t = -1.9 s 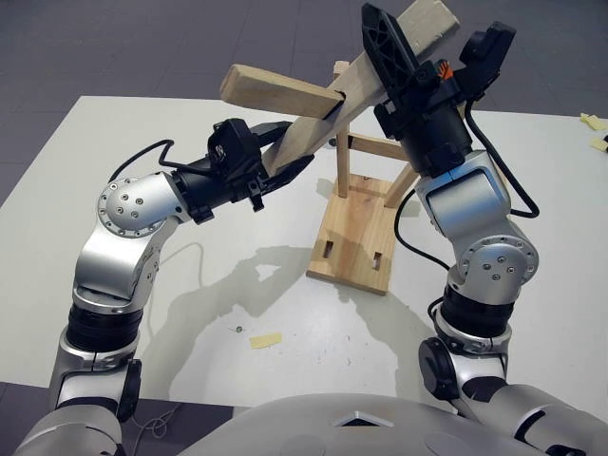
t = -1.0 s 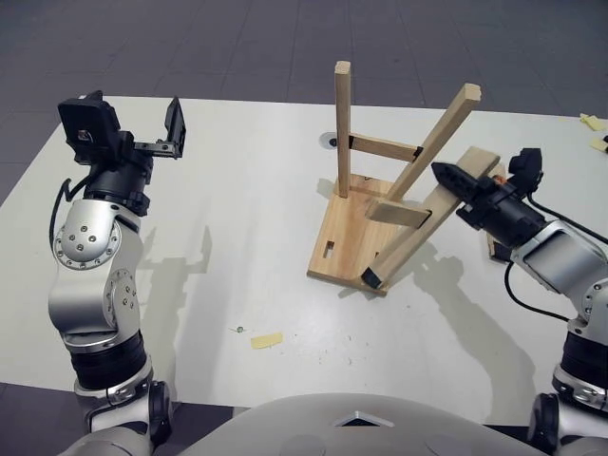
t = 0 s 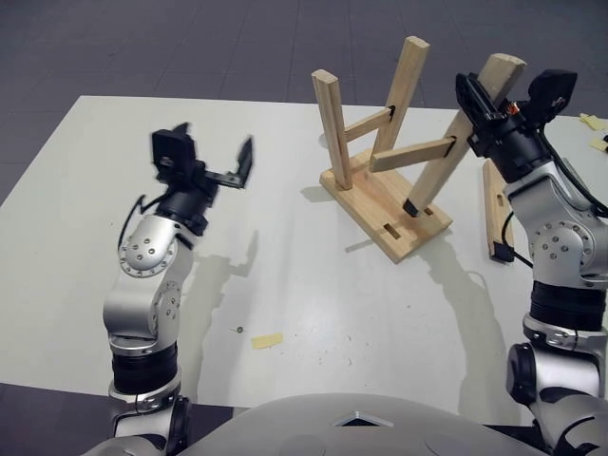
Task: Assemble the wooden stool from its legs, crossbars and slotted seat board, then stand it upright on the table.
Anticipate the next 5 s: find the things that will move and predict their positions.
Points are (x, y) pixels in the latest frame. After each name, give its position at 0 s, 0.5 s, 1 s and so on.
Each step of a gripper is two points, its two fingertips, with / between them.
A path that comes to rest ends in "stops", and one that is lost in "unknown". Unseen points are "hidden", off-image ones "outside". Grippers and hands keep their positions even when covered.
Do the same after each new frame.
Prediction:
wooden leg: (334, 132) (334, 132) (334, 132) (334, 132) (334, 132) (334, 132) (330, 133) (333, 123) (339, 122) (348, 115) (352, 113)
wooden leg: (399, 105) (399, 105) (399, 105) (399, 105) (399, 105) (398, 106) (395, 107) (407, 108) (414, 109) (426, 111) (431, 111)
wooden crossbar: (367, 124) (367, 124) (367, 124) (367, 124) (367, 124) (366, 125) (363, 126) (370, 122) (376, 122) (386, 120) (390, 119)
wooden leg: (460, 139) (397, 118) (375, 122) (448, 99) (478, 139) (472, 155) (464, 162) (458, 168) (452, 162) (458, 170) (462, 180)
wooden crossbar: (412, 155) (348, 130) (319, 143) (395, 109) (429, 165) (427, 185) (418, 194) (409, 192) (405, 181) (410, 178) (412, 186)
left gripper: (187, 123)/(252, 136) (315, 157)/(359, 199) (306, 148)/(348, 186) (282, 138)/(329, 177) (264, 165)/(307, 200) (266, 166)/(308, 201) (273, 168)/(315, 204) (274, 169)/(316, 205) (279, 173)/(321, 210) (280, 180)/(321, 216) (280, 181)/(321, 218)
right gripper: (458, 75)/(475, 75) (403, 42)/(420, 53) (378, 48)/(395, 60) (463, 30)/(479, 45) (469, 89)/(485, 84) (459, 111)/(473, 105) (447, 122)/(461, 114) (449, 125)/(465, 121) (440, 116)/(456, 112) (460, 122)/(477, 123) (466, 136)/(484, 137)

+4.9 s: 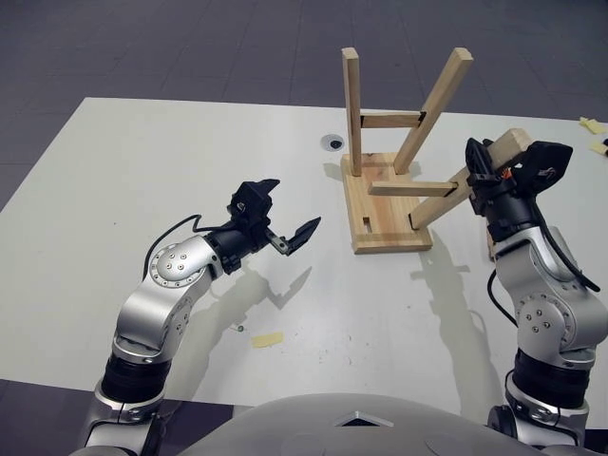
slotted wooden seat board: (385, 201) (380, 196) (379, 192) (378, 189) stops
wooden leg: (353, 114) (348, 109) (341, 108) (337, 106) stops
wooden leg: (432, 112) (425, 106) (415, 100) (410, 96) stops
wooden crossbar: (391, 121) (385, 114) (377, 110) (373, 107) stops
wooden leg: (465, 182) (452, 170) (457, 158) (457, 152) stops
wooden crossbar: (413, 189) (406, 176) (408, 172) stops
wooden leg: (499, 211) (499, 211) (499, 211) (499, 211) (499, 211) (499, 211) (499, 211) (497, 210) (517, 163) (552, 58) (448, 42)
left gripper: (280, 180)/(321, 218) (277, 182)/(318, 219) (277, 183)/(318, 220) (273, 180)/(314, 216) (267, 175)/(310, 209) (263, 172)/(307, 203) (260, 174)/(305, 205) (257, 179)/(303, 208) (240, 149)/(291, 171) (214, 84)/(265, 80) (223, 29)/(266, 23)
right gripper: (469, 139)/(486, 140) (455, 126)/(472, 128) (441, 126)/(472, 132) (508, 64)/(540, 69) outside (582, 88)/(606, 93) (498, 183)/(543, 186) (483, 211)/(518, 212) (506, 173)/(535, 173) (537, 77)/(574, 73) (445, 77)/(478, 55)

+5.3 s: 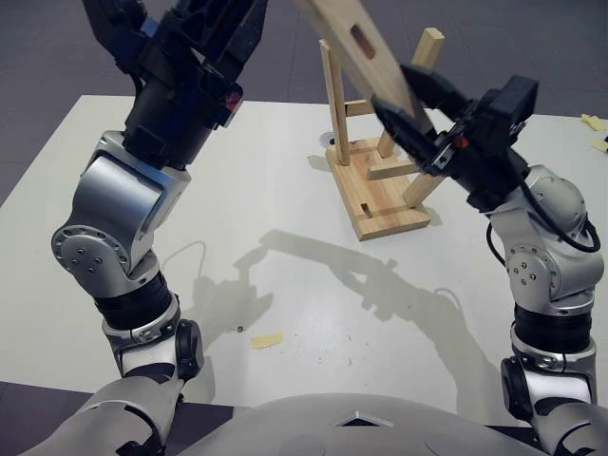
slotted wooden seat board: (376, 187) (376, 187) (376, 187) (376, 187) (376, 187) (348, 195) (340, 198) stops
wooden leg: (409, 95) (409, 95) (409, 95) (409, 95) (409, 95) (411, 113) (411, 118) (413, 121) (415, 124) stops
wooden crossbar: (372, 105) (372, 105) (372, 105) (372, 105) (372, 105) (371, 113) (371, 115) (373, 117) stops
wooden leg: (456, 151) (456, 151) (456, 151) (456, 151) (456, 151) (401, 174) (387, 180) (382, 183) (377, 187) stops
wooden crossbar: (407, 167) (407, 167) (407, 167) (407, 167) (407, 167) (351, 173) (335, 175) (333, 176) (330, 178) stops
wooden leg: (366, 52) (315, 89) (305, 90) (239, 63) (234, 98) (237, 115) (247, 127) (257, 139) (268, 150) (270, 151) (273, 151)
left gripper: (233, 0)/(273, 0) (257, 7)/(284, 0) (269, 22)/(291, 5) (200, 14)/(211, 1) (209, 55)/(231, 48) (221, 74)/(246, 70) (231, 86)/(254, 83) (241, 98)/(263, 96) (252, 109)/(273, 109) (255, 110)/(276, 111) (261, 111)/(282, 112)
right gripper: (371, 98)/(400, 65) (339, 139)/(362, 105) (334, 143)/(357, 108) (369, 119)/(401, 91) (479, 65)/(539, 54) (435, 109)/(487, 84) (406, 138)/(431, 103) (390, 155)/(406, 124) (373, 172)/(385, 149) stops

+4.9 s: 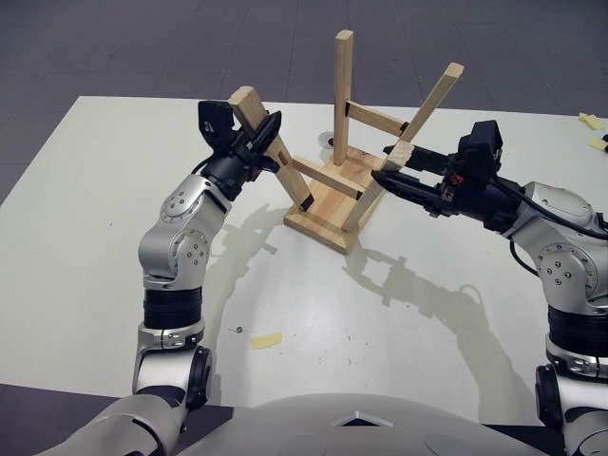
slotted wooden seat board: (337, 199) (336, 203) (336, 204) (335, 205) (340, 207) (349, 215) (352, 221) (351, 223) (351, 221) stops
wooden leg: (342, 100) (339, 104) (340, 105) (338, 105) (344, 108) (362, 115) (370, 120) (370, 122) (365, 122) (365, 123) (361, 119)
wooden leg: (415, 124) (413, 129) (414, 131) (412, 132) (418, 136) (436, 150) (444, 159) (444, 161) (438, 155) (436, 157) (433, 153)
wooden crossbar: (376, 119) (374, 123) (375, 124) (374, 125) (378, 129) (395, 141) (404, 148) (404, 150) (399, 146) (398, 148) (395, 143)
wooden leg: (375, 188) (376, 195) (376, 198) (372, 198) (373, 203) (381, 218) (383, 227) (382, 229) (382, 221) stops
wooden crossbar: (328, 178) (326, 182) (327, 181) (323, 182) (325, 186) (333, 197) (335, 204) stops
wooden leg: (273, 150) (275, 153) (279, 155) (281, 158) (285, 162) (294, 168) stops
left gripper: (260, 110)/(281, 111) (265, 113)/(287, 115) (277, 116)/(294, 120) (278, 119)/(295, 123) (283, 125)/(300, 129) (295, 131)/(311, 137) (300, 136)/(315, 142) (298, 139)/(312, 145) (296, 136)/(311, 141) (297, 138)/(312, 143) (282, 99)/(306, 102)
right gripper: (371, 173)/(383, 149) (373, 180)/(385, 157) (372, 185)/(384, 161) (367, 189)/(378, 162) (374, 156)/(379, 128) (351, 137)/(367, 107) (322, 158)/(349, 125) (309, 187)/(337, 151) (308, 185)/(335, 152) (308, 184)/(334, 147) (331, 141)/(359, 113)

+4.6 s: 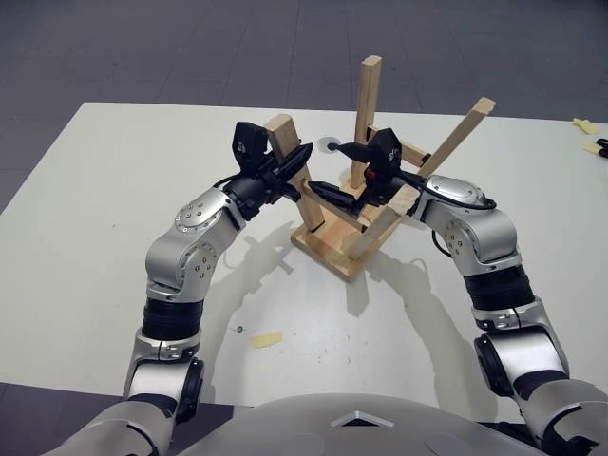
slotted wooden seat board: (351, 221) (349, 217) (347, 213) (347, 210) (354, 209) (352, 206) (348, 205) (344, 205) (333, 213) (327, 214) (322, 216)
wooden leg: (365, 123) (360, 118) (356, 113) (352, 109) (351, 109) (342, 108) (342, 107) (346, 105) (361, 114) (363, 119) (364, 123)
wooden leg: (436, 158) (432, 152) (428, 145) (425, 140) (426, 134) (421, 126) (421, 125) (424, 129) (419, 160) (364, 152) (310, 144)
wooden crossbar: (398, 148) (394, 142) (390, 136) (387, 130) (387, 127) (381, 124) (380, 124) (382, 125) (386, 144) (381, 152) (376, 159)
wooden leg: (384, 223) (383, 218) (383, 212) (388, 207) (408, 203) (407, 198) (399, 197) (387, 200) (321, 209) (345, 204) (368, 198)
wooden crossbar: (334, 206) (335, 202) (335, 198) (339, 196) (355, 198) (352, 194) (346, 192) (336, 191) (293, 182) (282, 179) (272, 175)
wooden leg: (296, 175) (295, 172) (294, 169) (297, 168) (308, 174) (307, 175) (302, 171) (295, 164) (272, 150) (266, 168) (261, 186)
left gripper: (297, 139)/(313, 143) (278, 89)/(304, 92) (258, 40)/(296, 41) (253, 9)/(302, 12) (301, 48)/(355, 62) (324, 54)/(380, 65) (287, 36)/(341, 41) (209, 0)/(261, 0) (208, 45)/(259, 29) (222, 92)/(263, 96) (235, 140)/(267, 162)
right gripper: (308, 183)/(333, 146) (337, 131)/(366, 105) (366, 78)/(399, 64) (388, 38)/(424, 33) (386, 52)/(420, 45) (394, 77)/(419, 67) (407, 111)/(434, 99) (421, 151)/(459, 137) (345, 256)/(365, 211) (351, 244)/(371, 205) (357, 233)/(377, 198)

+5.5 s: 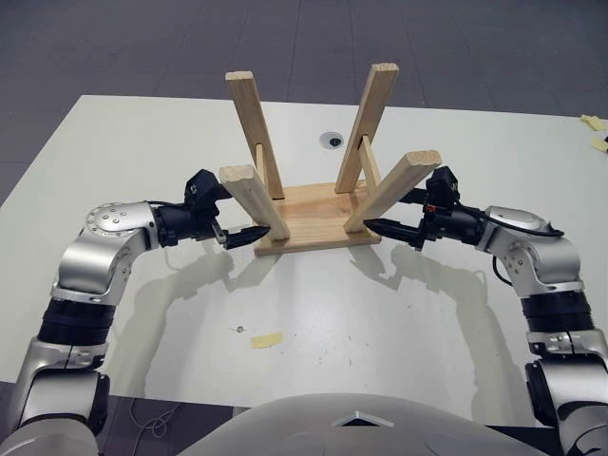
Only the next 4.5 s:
slotted wooden seat board: (317, 218) (317, 226) (321, 232) (333, 237) (333, 234) (335, 237) (345, 235) (351, 162) (333, 89) (295, 65)
wooden leg: (366, 128) (364, 135) (371, 148) (391, 171) (398, 171) (397, 174) (391, 188) (391, 188) (383, 157) (355, 125)
wooden leg: (256, 136) (255, 141) (265, 149) (293, 161) (295, 158) (296, 162) (295, 180) (286, 184) (279, 165) (275, 156)
wooden crossbar: (371, 166) (371, 170) (375, 174) (386, 179) (400, 175) (398, 178) (393, 187) (398, 155) (378, 124) (333, 113)
wooden leg: (391, 193) (393, 190) (397, 181) (406, 162) (406, 163) (407, 165) (411, 165) (408, 126) (377, 104) (315, 88)
wooden crossbar: (262, 172) (260, 174) (271, 174) (302, 173) (306, 176) (305, 178) (299, 180) (287, 152) (278, 132) (256, 145)
wooden leg: (256, 203) (251, 199) (261, 182) (291, 145) (295, 144) (295, 147) (294, 153) (287, 123) (276, 110) (240, 116)
left gripper: (249, 187)/(271, 229) (263, 207)/(277, 231) (267, 203)/(277, 213) (255, 165)/(265, 165) (237, 180)/(262, 223) (269, 211)/(280, 250) (278, 221)/(286, 239) (264, 153)/(276, 162) (237, 82)/(245, 68) (107, 36)/(118, 41)
right gripper: (363, 222)/(384, 192) (358, 226)/(373, 209) (365, 218)/(376, 212) (388, 190)/(399, 195) (428, 230)/(441, 205) (385, 277)/(400, 239) (389, 251)/(402, 238) (419, 165)/(429, 173) (439, 77)/(443, 94) (477, 71)/(485, 77)

